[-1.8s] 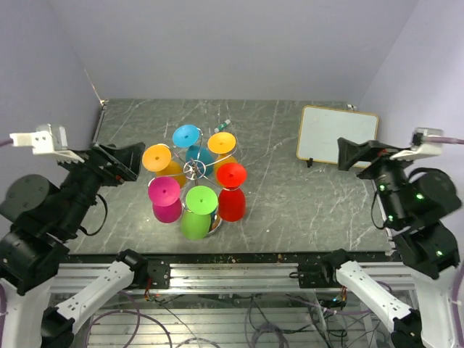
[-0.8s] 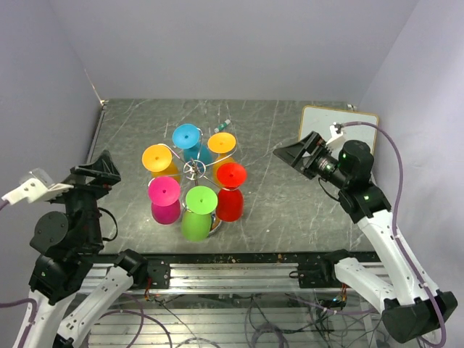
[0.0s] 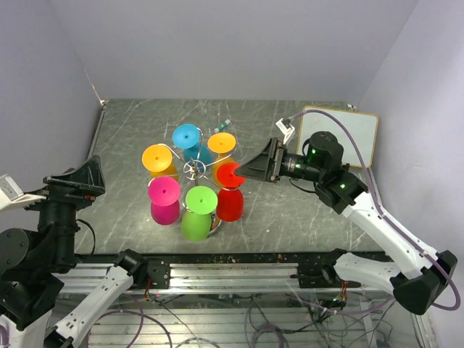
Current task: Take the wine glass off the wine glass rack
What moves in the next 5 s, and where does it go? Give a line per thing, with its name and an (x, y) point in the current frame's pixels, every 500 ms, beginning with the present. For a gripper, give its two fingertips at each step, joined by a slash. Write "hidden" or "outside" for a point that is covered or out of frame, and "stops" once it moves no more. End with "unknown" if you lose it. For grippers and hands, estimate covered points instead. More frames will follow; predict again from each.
red wine glass: (231, 196) (231, 196) (231, 195) (237, 190) (241, 186) (243, 188) (241, 192) (236, 193) (231, 193) (228, 188) (242, 175)
robot's left gripper: (73, 166)/(95, 154) (81, 162)/(104, 152) (84, 162)/(107, 153) (88, 161)/(111, 152) (90, 160)/(113, 152) (92, 159)/(115, 150) (93, 159)/(115, 150) stops
robot's right gripper: (235, 171)/(242, 173) (230, 173)/(240, 173) (234, 171)/(241, 171) (237, 170)/(240, 170) (239, 168)/(240, 168) (241, 169)/(242, 170) (241, 172)/(241, 172) (237, 174)/(237, 175) (231, 171)/(231, 171) (229, 164)/(230, 165) (236, 155)/(236, 156)

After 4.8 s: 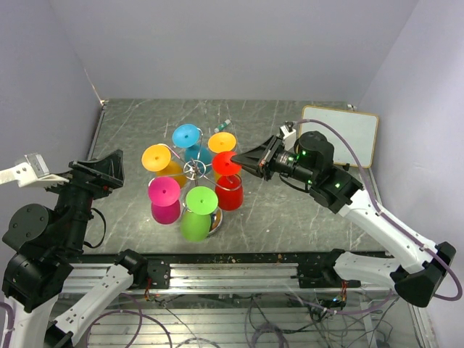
red wine glass: (228, 185) (257, 164) (286, 143) (302, 122) (257, 104) (245, 105) (240, 111) (234, 113) (227, 90) (190, 79) (150, 87)
robot's left gripper: (96, 157)/(119, 148) (96, 158)/(119, 148) (123, 139)/(146, 137) (189, 131)/(203, 136) (212, 123)/(220, 121) (200, 92)/(213, 93) (219, 96)/(231, 95) (217, 101)/(217, 101) (201, 82)/(201, 82) (165, 57)/(165, 57) (130, 81)/(130, 81)
robot's right gripper: (232, 158)/(232, 159) (257, 151)/(258, 152) (295, 148)/(296, 148) (282, 141)/(283, 140) (243, 143)/(243, 141) (246, 145)/(246, 144) (251, 147)/(251, 147) (249, 144)/(246, 141) (264, 149)/(272, 124) (266, 176)/(290, 151) (280, 179)/(309, 176)

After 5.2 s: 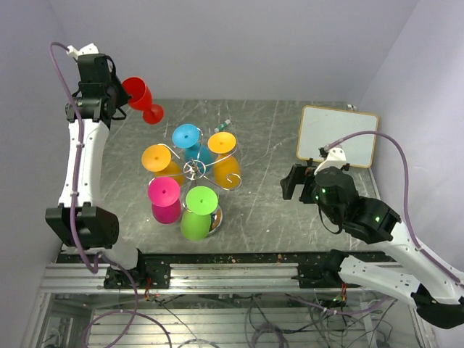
red wine glass: (141, 99) (133, 116) (127, 131) (127, 136) stops
orange wine glass: (224, 163) (224, 163) (224, 163) (224, 163) (224, 163) (224, 163) (224, 163) (224, 163) (228, 162) (235, 157) (240, 153)
robot's left gripper: (123, 94)/(123, 94) (121, 114)/(121, 114) (114, 129)/(114, 129) (109, 132)/(114, 129) (94, 126)/(114, 116) (99, 105)/(124, 98) (119, 104)/(142, 100) stops
robot's right gripper: (282, 180)/(310, 181) (275, 184)/(303, 187) (274, 189)/(302, 191) (277, 187)/(303, 190) (276, 194)/(302, 197) (269, 175)/(295, 179) (244, 147)/(266, 151) (223, 137)/(243, 134) (218, 144)/(228, 142) (221, 142)/(228, 140) (226, 138)/(231, 137)

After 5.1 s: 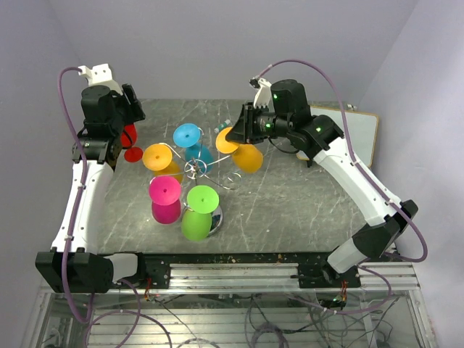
orange wine glass: (241, 152) (241, 147) (239, 154) (234, 160) (227, 162) (219, 157) (224, 151) (253, 143) (276, 145) (300, 145) (292, 137)
robot's left gripper: (120, 107)/(139, 103) (120, 107)/(139, 103) (121, 107)/(140, 103) (121, 107)/(140, 103) (121, 107)/(140, 103) (122, 107)/(141, 102) (122, 107)/(141, 102) (122, 107)/(141, 102) (117, 107)/(137, 102) (105, 80)/(131, 74) (169, 77)/(177, 76)
robot's right gripper: (227, 137)/(231, 137) (225, 136)/(227, 136) (231, 138)/(232, 139) (226, 140)/(227, 140) (219, 142)/(220, 142) (212, 134)/(212, 135) (213, 125)/(213, 126) (254, 111)/(254, 112) (283, 132)/(283, 133) (311, 129)/(311, 130) (311, 130)/(311, 130)

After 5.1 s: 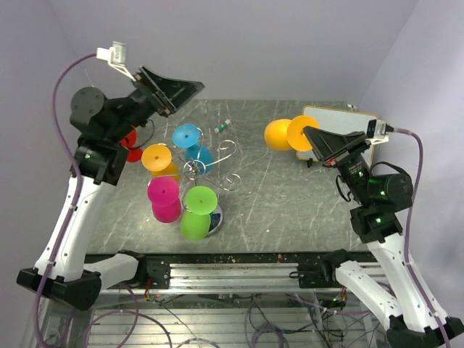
orange wine glass: (287, 135) (274, 126) (276, 129) (279, 131) (276, 135) (250, 127) (177, 113) (163, 106) (145, 104) (150, 132) (147, 141)
robot's left gripper: (197, 87)/(203, 85) (230, 102)/(236, 103) (240, 112)/(243, 115) (256, 131)/(254, 134) (259, 139)/(259, 139) (236, 133)/(236, 133) (175, 123)/(175, 123) (164, 111)/(164, 111) (156, 102)/(156, 102) (157, 127)/(157, 127) (157, 137)/(157, 137)
robot's right gripper: (304, 126)/(304, 126) (315, 127)/(313, 127) (326, 128)/(323, 128) (325, 125)/(323, 125) (331, 132)/(319, 129) (322, 139)/(302, 132) (305, 152)/(314, 153) (307, 170)/(327, 174) (308, 172)/(329, 178) (304, 171)/(325, 178) (301, 172)/(322, 179)

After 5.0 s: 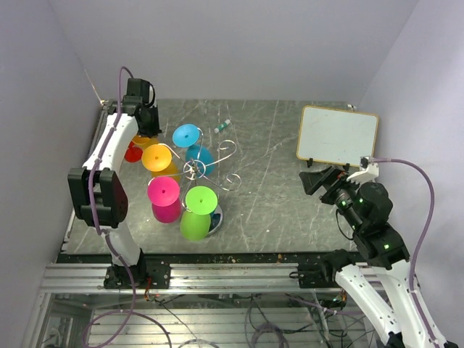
robot's left gripper: (157, 136)/(157, 136) (158, 141)/(158, 141) (153, 141)/(161, 140) (146, 134)/(160, 133) (129, 122)/(148, 119) (117, 112)/(137, 108) (121, 112)/(140, 109) (119, 112)/(137, 109) (116, 113)/(133, 109) stops
robot's right gripper: (302, 172)/(322, 179) (297, 172)/(317, 178) (298, 173)/(317, 179) (295, 174)/(315, 181) (298, 171)/(321, 176) (283, 173)/(305, 150) (259, 208)/(254, 168) (222, 229)/(210, 194) (209, 225)/(199, 204) (205, 217)/(200, 206) (204, 213)/(202, 207)

